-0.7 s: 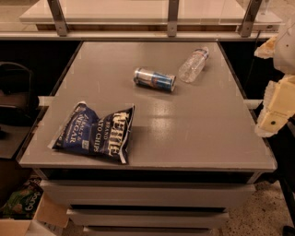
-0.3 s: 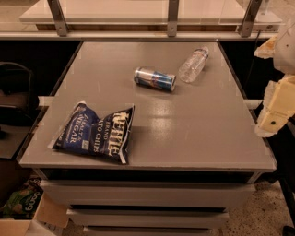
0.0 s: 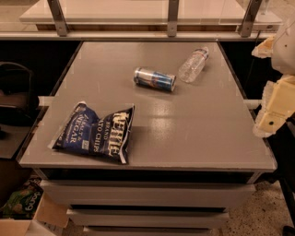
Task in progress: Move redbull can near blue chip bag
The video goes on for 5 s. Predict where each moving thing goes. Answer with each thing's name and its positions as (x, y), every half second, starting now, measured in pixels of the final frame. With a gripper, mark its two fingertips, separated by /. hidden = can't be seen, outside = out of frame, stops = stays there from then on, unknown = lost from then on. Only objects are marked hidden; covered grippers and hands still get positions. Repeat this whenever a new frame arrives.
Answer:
robot gripper with cream fingers: (260, 134)/(255, 53) (230, 127)/(216, 49) (203, 116)/(187, 42) (178, 102)/(163, 34) (157, 92)/(151, 32) (148, 90)/(143, 36) (145, 90)/(141, 37) (148, 90)/(144, 39) (154, 92)/(151, 45) (159, 96)/(157, 52) (161, 94)/(160, 65)

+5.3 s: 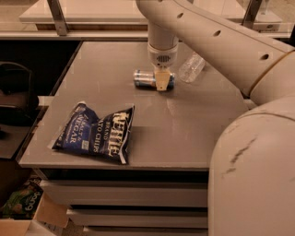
blue and silver Red Bull can: (154, 80) (150, 79) (143, 82) (137, 92) (132, 99) (129, 101) (128, 100) stops
robot gripper with cream fingers: (162, 90)/(162, 75) (159, 89)/(157, 72) (154, 89)/(148, 72) (150, 98)/(142, 82) (145, 105)/(137, 88) (142, 109)/(134, 91) (140, 108)/(132, 91) (143, 109)/(128, 86) (154, 115)/(118, 75) (157, 109)/(121, 70) (161, 101)/(124, 61)

